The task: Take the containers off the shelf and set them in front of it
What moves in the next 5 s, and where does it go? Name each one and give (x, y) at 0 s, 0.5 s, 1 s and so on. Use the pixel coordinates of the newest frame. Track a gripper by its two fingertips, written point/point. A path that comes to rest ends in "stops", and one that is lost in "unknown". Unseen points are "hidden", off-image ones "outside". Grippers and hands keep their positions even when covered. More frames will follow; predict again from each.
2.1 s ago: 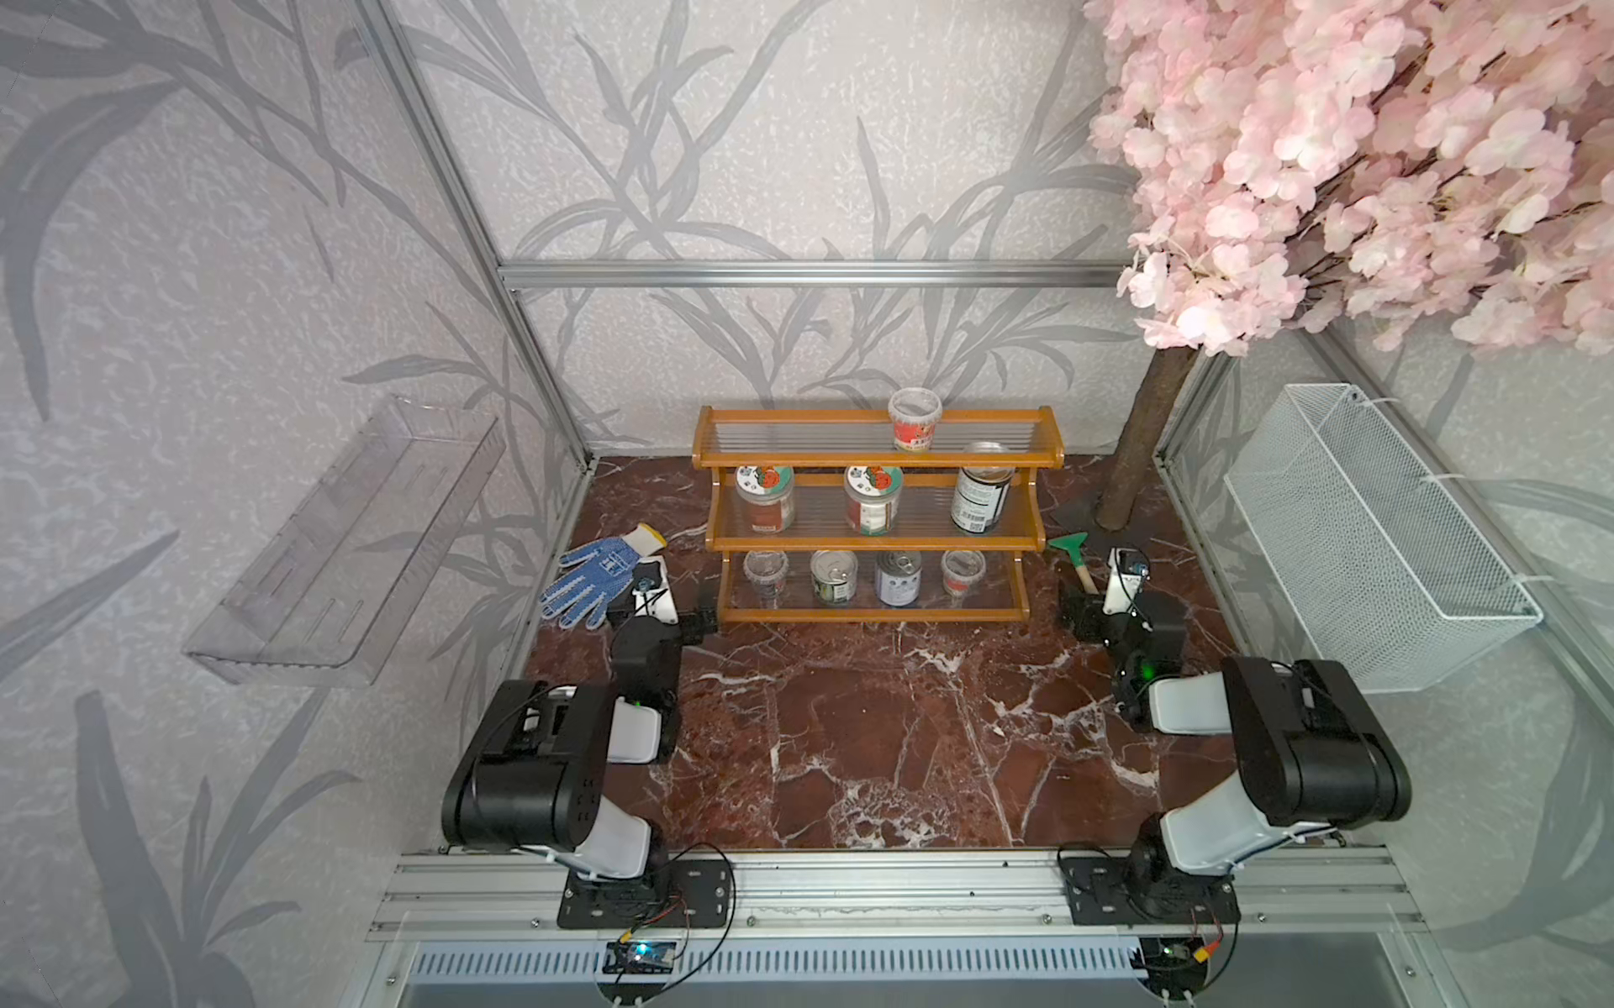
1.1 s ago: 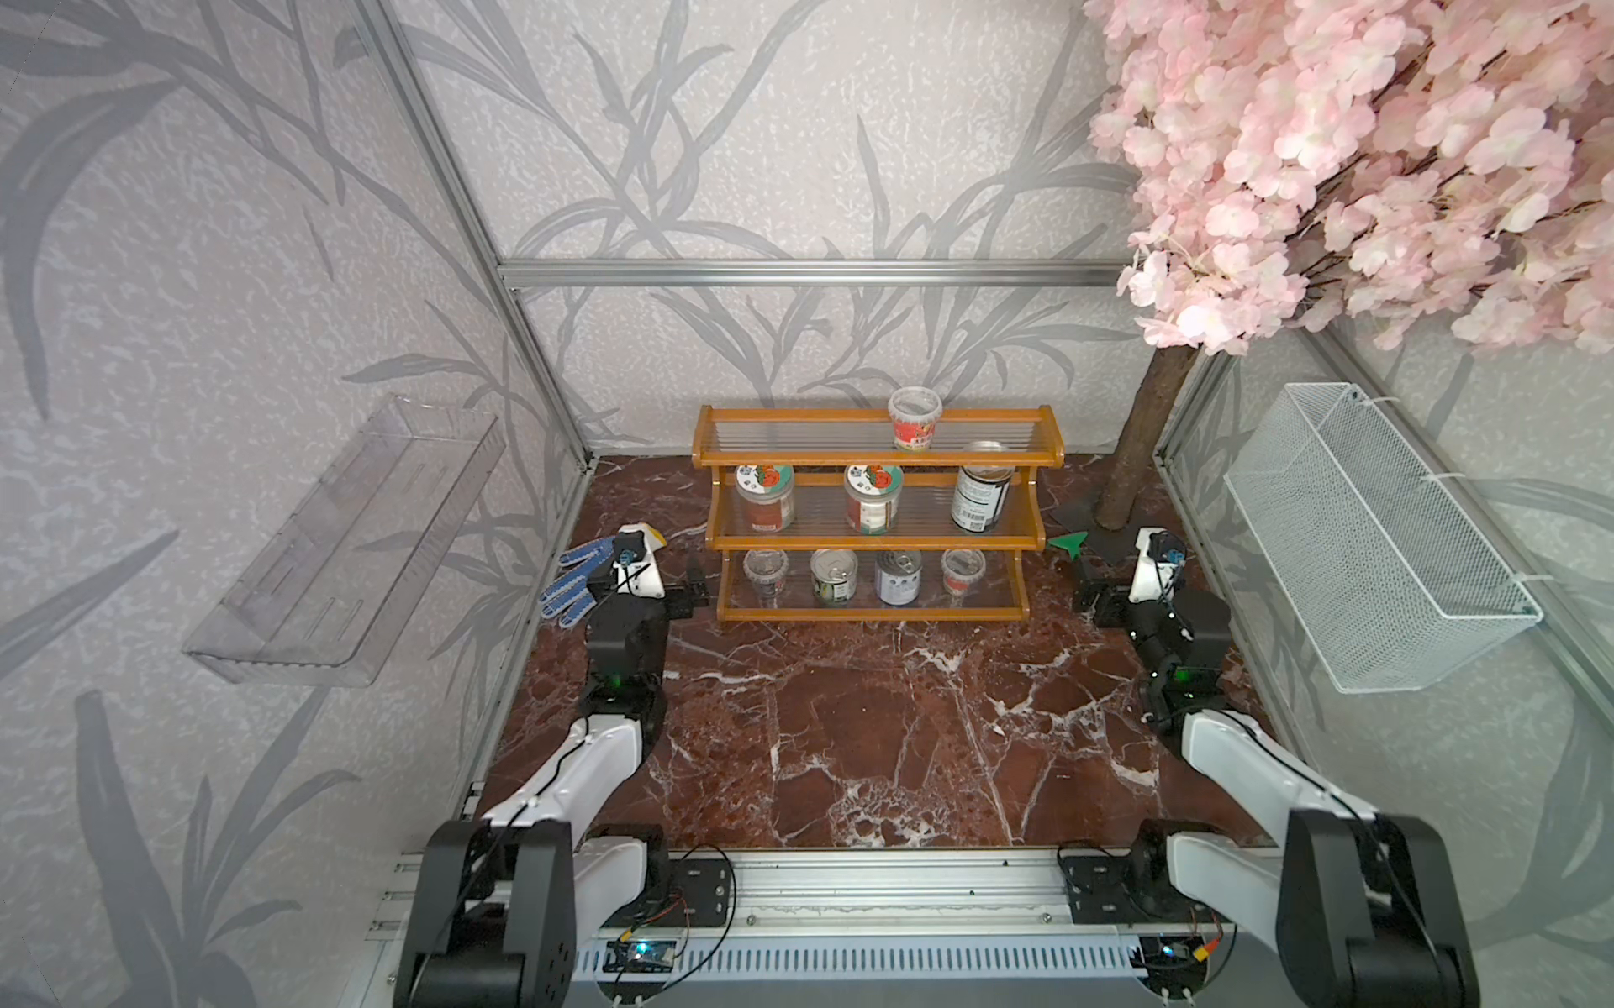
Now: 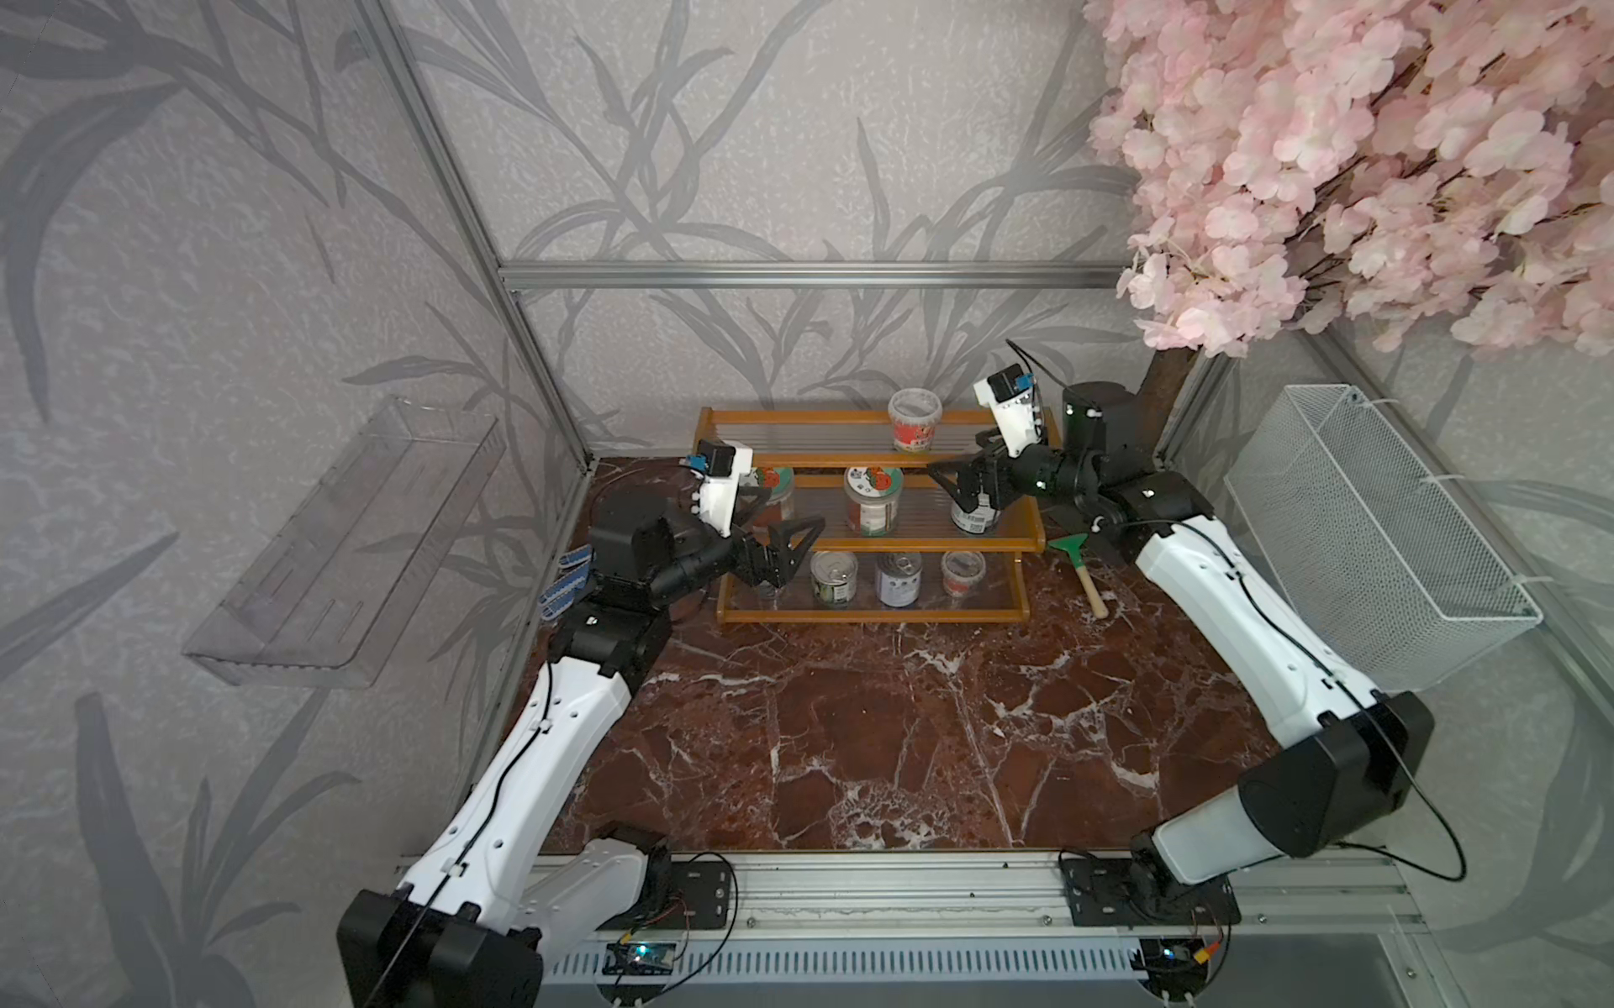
clear tub with red label: (913, 418) (912, 418) (910, 418) (910, 418) (910, 418) (910, 446) (896, 503) (843, 594) (789, 685) (777, 675) (779, 675)
robot's left gripper: (772, 492)/(823, 521) (777, 484)/(828, 517) (781, 486)/(831, 519) (783, 488)/(832, 520) (785, 490)/(834, 521) (789, 488)/(836, 520) (780, 499)/(828, 536) (761, 551)/(812, 583) (733, 572)/(789, 600) (727, 583)/(784, 611) (725, 584)/(782, 610)
robot's right gripper: (931, 464)/(978, 433) (901, 400)/(949, 374) (883, 413)/(926, 387) (887, 408)/(922, 384) (889, 415)/(920, 393) (889, 419)/(919, 394) (874, 549)/(896, 510) (807, 678)/(824, 637) (771, 703)/(788, 664) (761, 695)/(780, 653) (762, 693)/(788, 640)

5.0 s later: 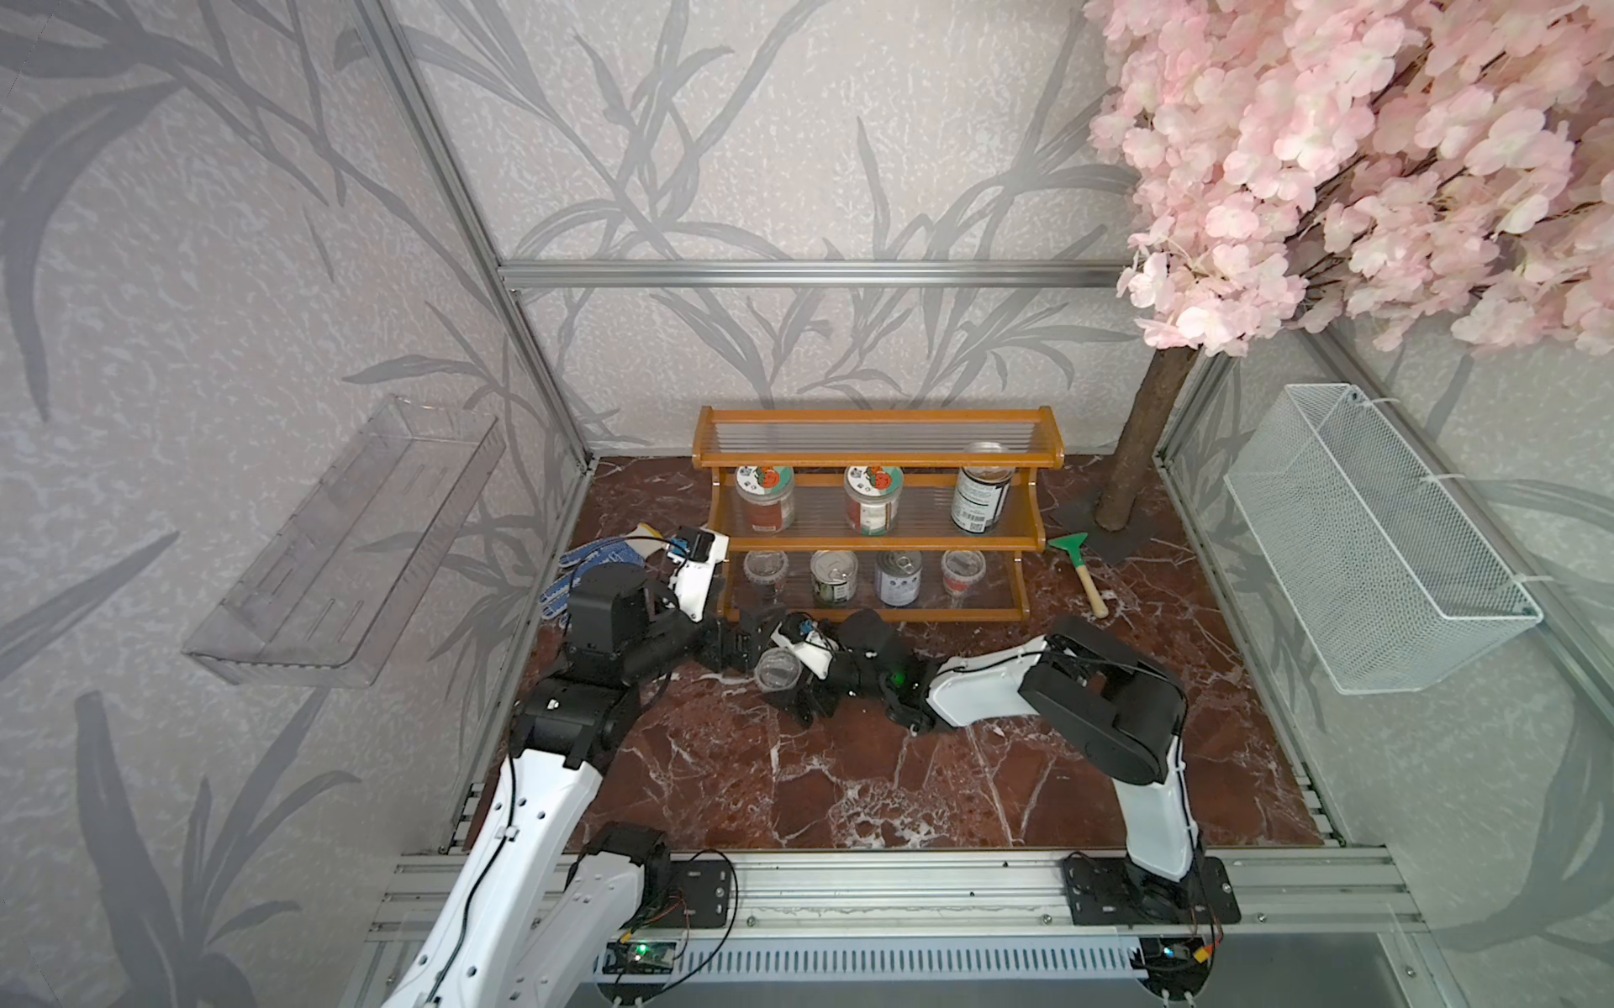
jar with tomato-print lid: (764, 496) (764, 496) (764, 496) (764, 496) (764, 496) (764, 496) (764, 496) (761, 498) (792, 554) (846, 647) (857, 671)
robot's left gripper: (725, 584)/(782, 610) (728, 574)/(785, 598) (719, 551)/(780, 570) (715, 526)/(781, 536) (722, 492)/(787, 499) (731, 479)/(794, 485) (741, 474)/(794, 480) (737, 470)/(792, 478) (752, 514)/(809, 528) (835, 631)/(889, 660) (834, 651)/(886, 674)
robot's right gripper: (762, 693)/(788, 640) (816, 682)/(846, 625) (898, 598)/(939, 551) (917, 575)/(965, 534) (935, 565)/(986, 527) (948, 553)/(1000, 519) (953, 554)/(1006, 521) (955, 559)/(1008, 526) (961, 566)/(1014, 533) (963, 572)/(1017, 540) (967, 575)/(1021, 544)

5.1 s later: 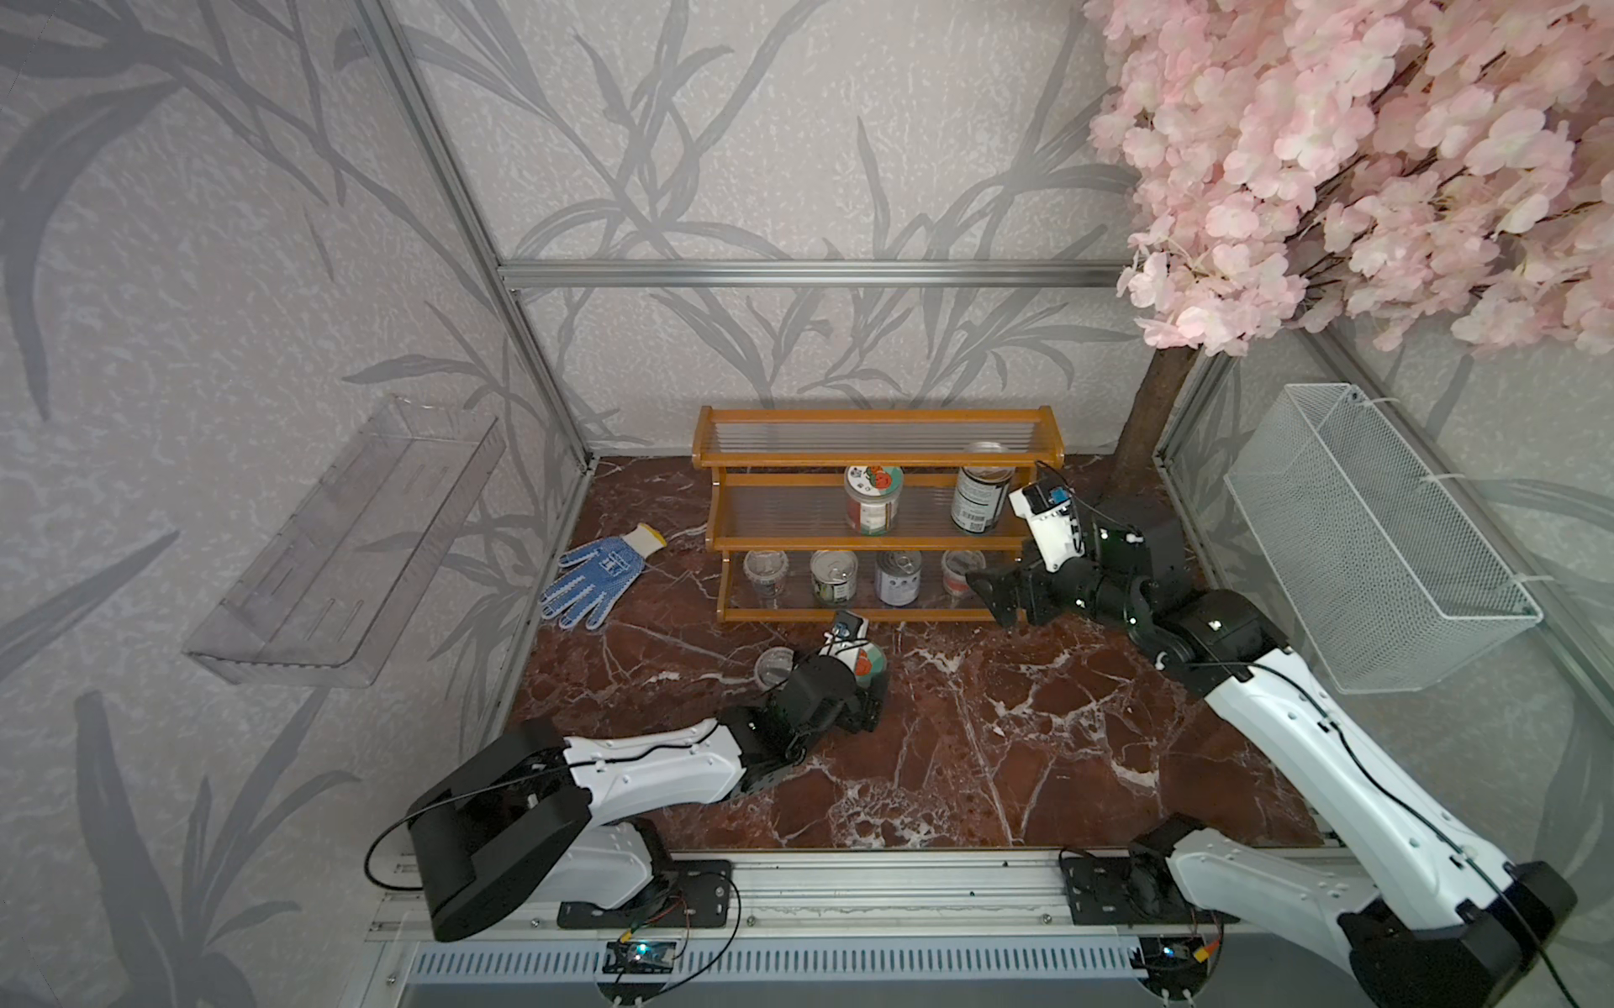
jar with tomato-print lid: (873, 496) (873, 496) (873, 496) (873, 496) (873, 496) (873, 496) (873, 496) (873, 496) (873, 496) (880, 507) (918, 591)
robot's left gripper: (833, 652)/(885, 675) (832, 644)/(884, 665) (833, 642)/(891, 665) (842, 638)/(901, 660) (839, 600)/(903, 623) (820, 506)/(885, 527) (835, 487)/(897, 507) (839, 477)/(900, 494) (849, 477)/(901, 490) (853, 493)/(905, 510) (903, 568)/(954, 599)

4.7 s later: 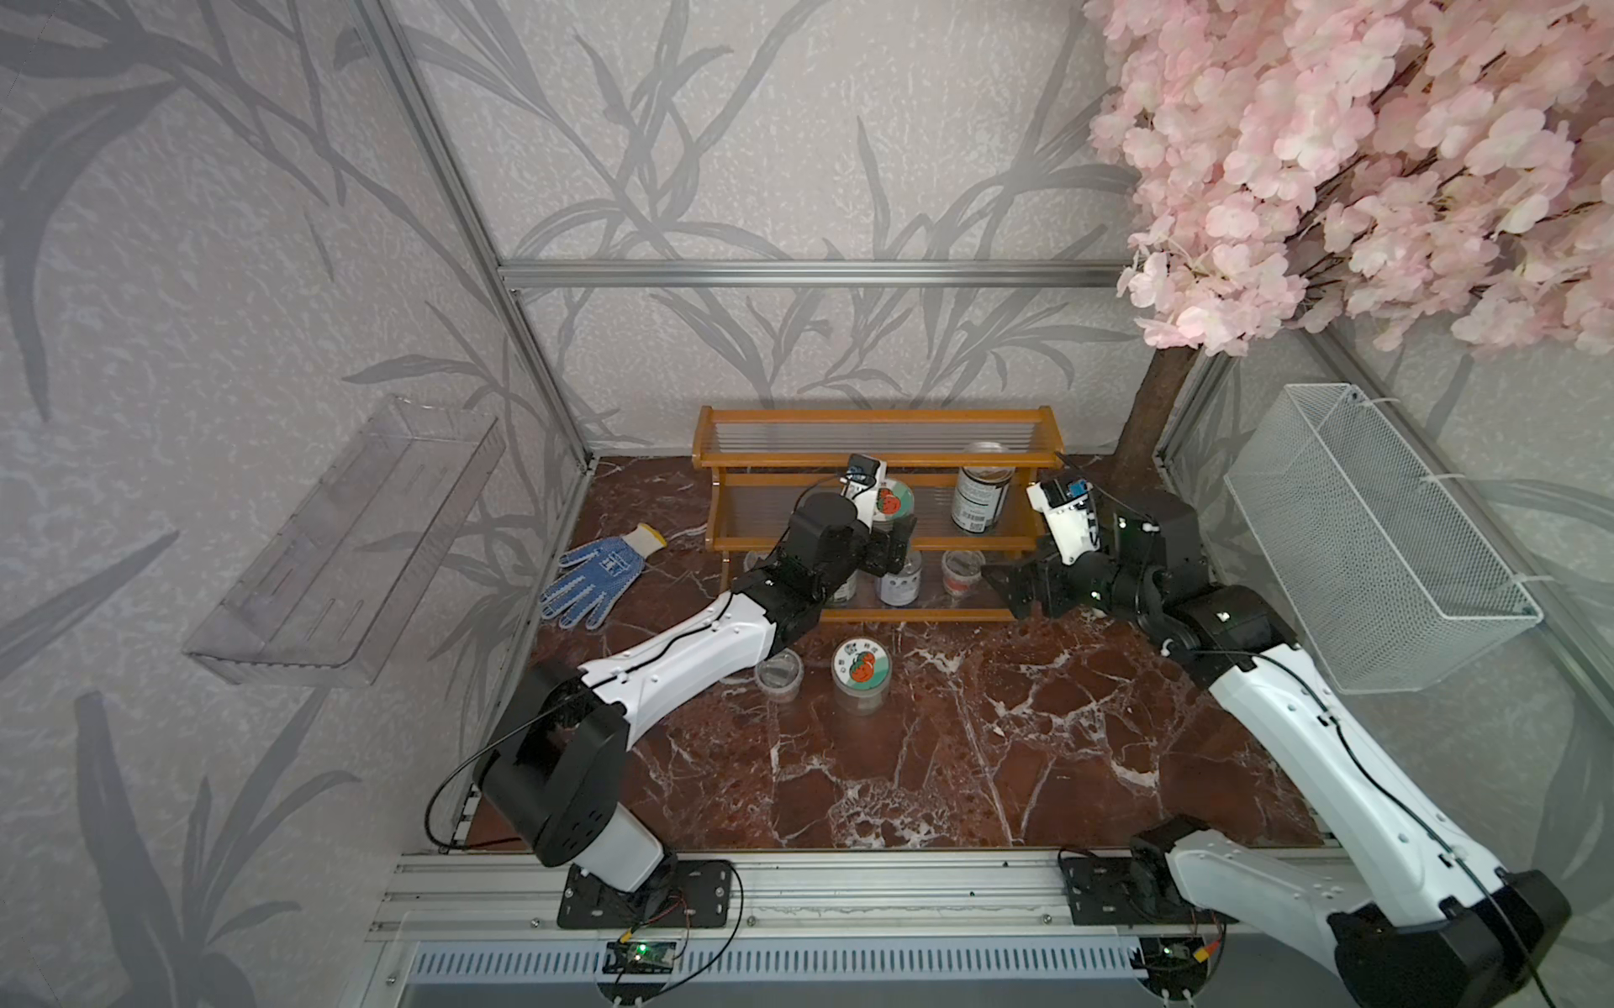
jar with tomato-print lid: (885, 514) (941, 643) (962, 666) stops
robot's left gripper: (861, 501)/(914, 520) (915, 618)/(963, 656) (943, 647)/(986, 688) (945, 645)/(987, 687) (943, 643)/(988, 688) (943, 636)/(991, 682) (930, 607)/(982, 658) (858, 529)/(916, 564) (844, 534)/(902, 566) (841, 548)/(897, 579) (840, 552)/(895, 582)
robot's right gripper: (983, 569)/(1036, 540) (1007, 566)/(1063, 541) (1026, 569)/(1083, 546) (1038, 578)/(1096, 557) (1037, 580)/(1095, 559) (1037, 585)/(1095, 565) (1030, 580)/(1085, 559) (976, 536)/(1033, 517) (962, 499)/(1019, 486) (959, 477)/(1016, 469) (964, 467)/(1011, 462)

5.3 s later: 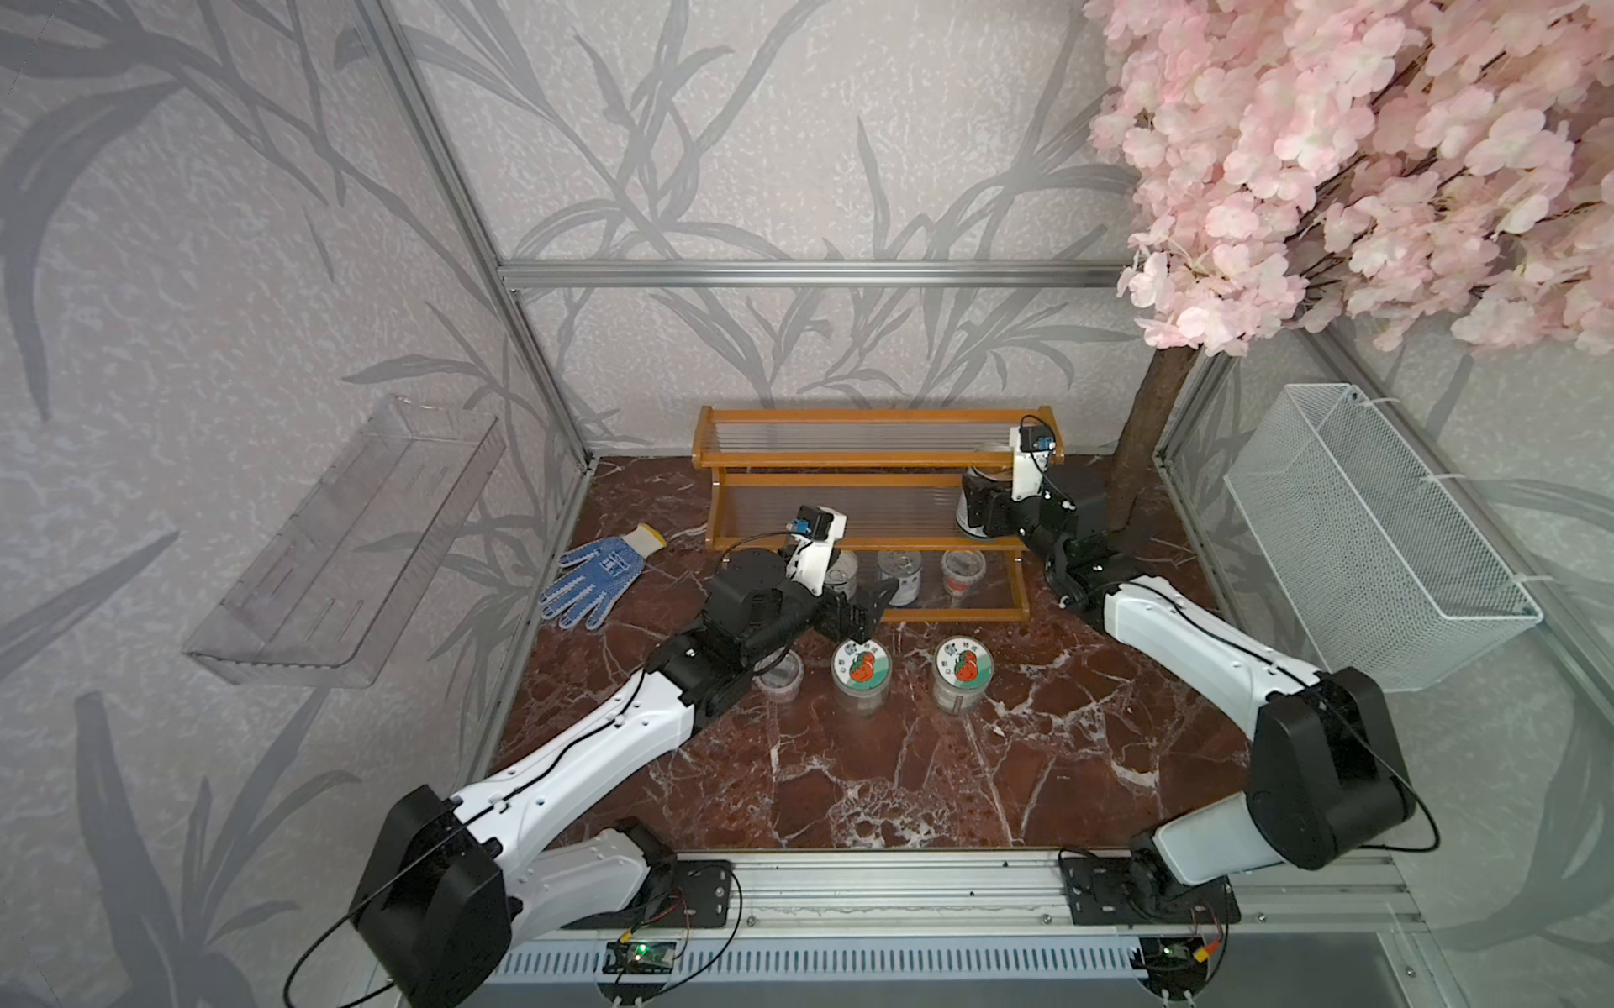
large white tin can: (986, 494) (989, 511) (1009, 529) (1042, 595) (1048, 625) (1049, 648) (1052, 653) (1054, 663) stops
robot's left gripper: (839, 554)/(895, 583) (839, 558)/(894, 587) (841, 564)/(896, 593) (846, 568)/(899, 598) (848, 572)/(900, 603) (849, 578)/(901, 609) (846, 582)/(897, 614) (849, 589)/(900, 620) (851, 588)/(901, 620) (840, 580)/(893, 614) (829, 573)/(884, 605)
robot's right gripper: (966, 473)/(1014, 467) (967, 491)/(1010, 479) (985, 520)/(1030, 500) (1020, 585)/(1066, 565) (1021, 640)/(1065, 628) (1022, 635)/(1068, 625) (1024, 634)/(1072, 635) (1029, 641)/(1082, 646) (1033, 641)/(1093, 649) (1029, 599)/(1097, 602) (981, 599)/(1041, 590)

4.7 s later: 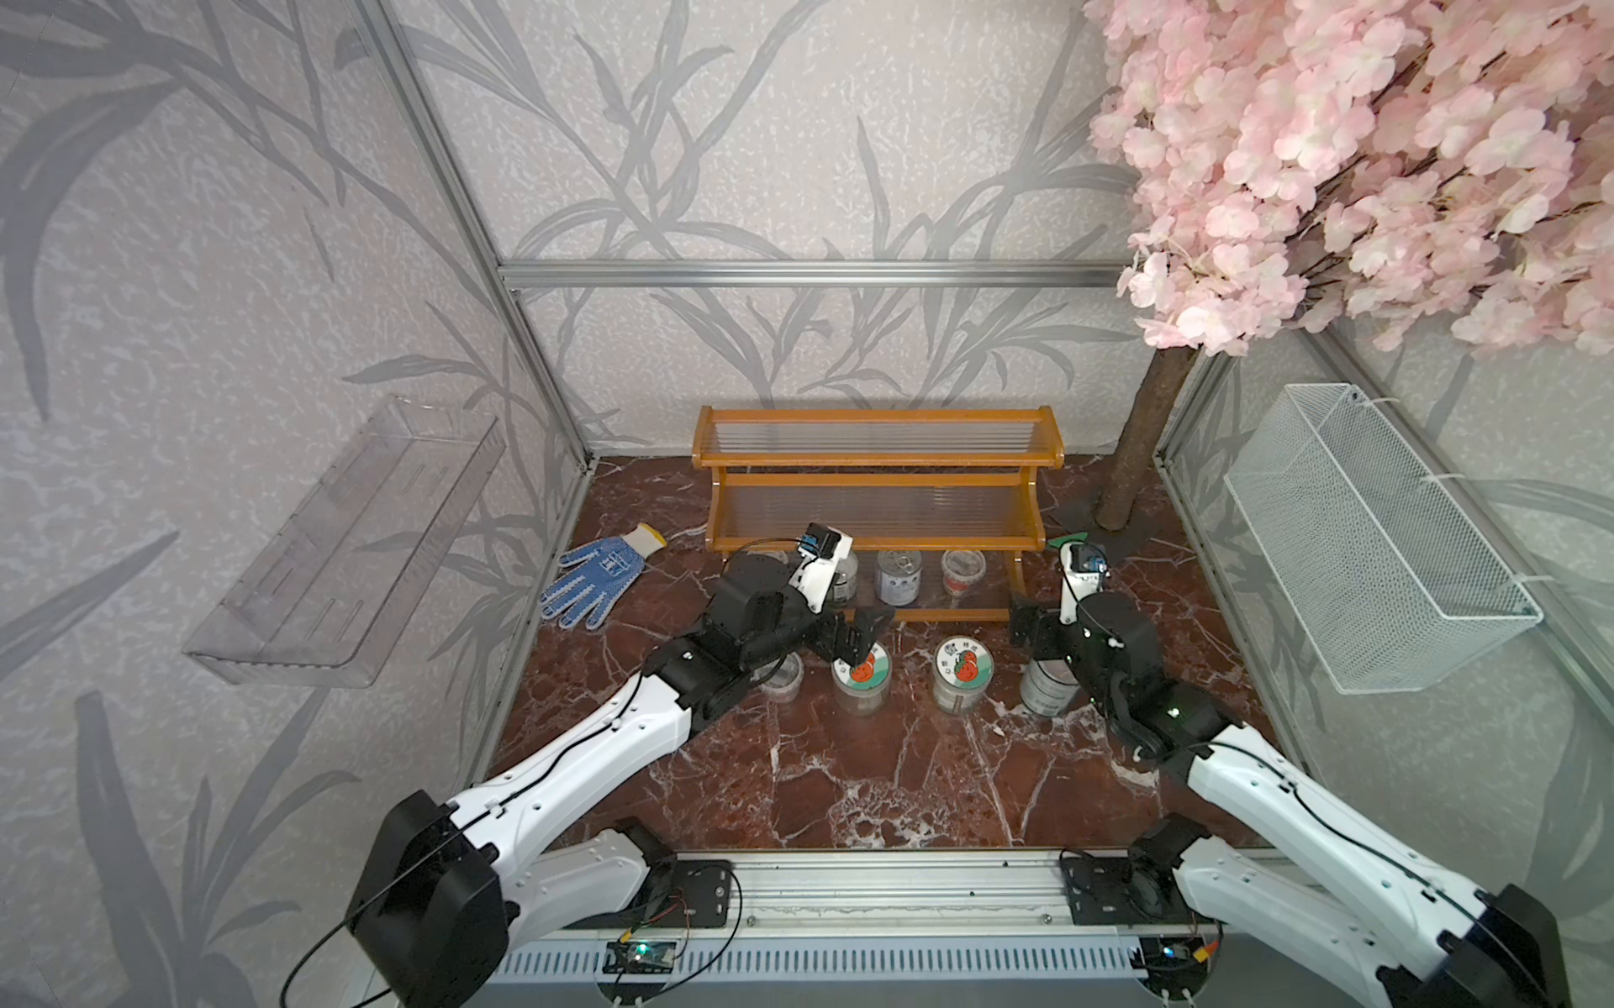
small clear cup with reddish contents: (961, 572) (961, 572) (961, 572) (961, 572) (961, 572) (961, 572) (962, 572) (966, 574) (976, 589) (989, 636) (1004, 693)
robot's right gripper: (1011, 590)/(1077, 588) (971, 599)/(1028, 589) (960, 591)/(1017, 585) (945, 574)/(1001, 570) (937, 558)/(993, 554) (937, 553)/(990, 549) (943, 548)/(982, 545) (949, 558)/(989, 553) (955, 566)/(994, 557) (947, 620)/(985, 598) (972, 711)/(1012, 686)

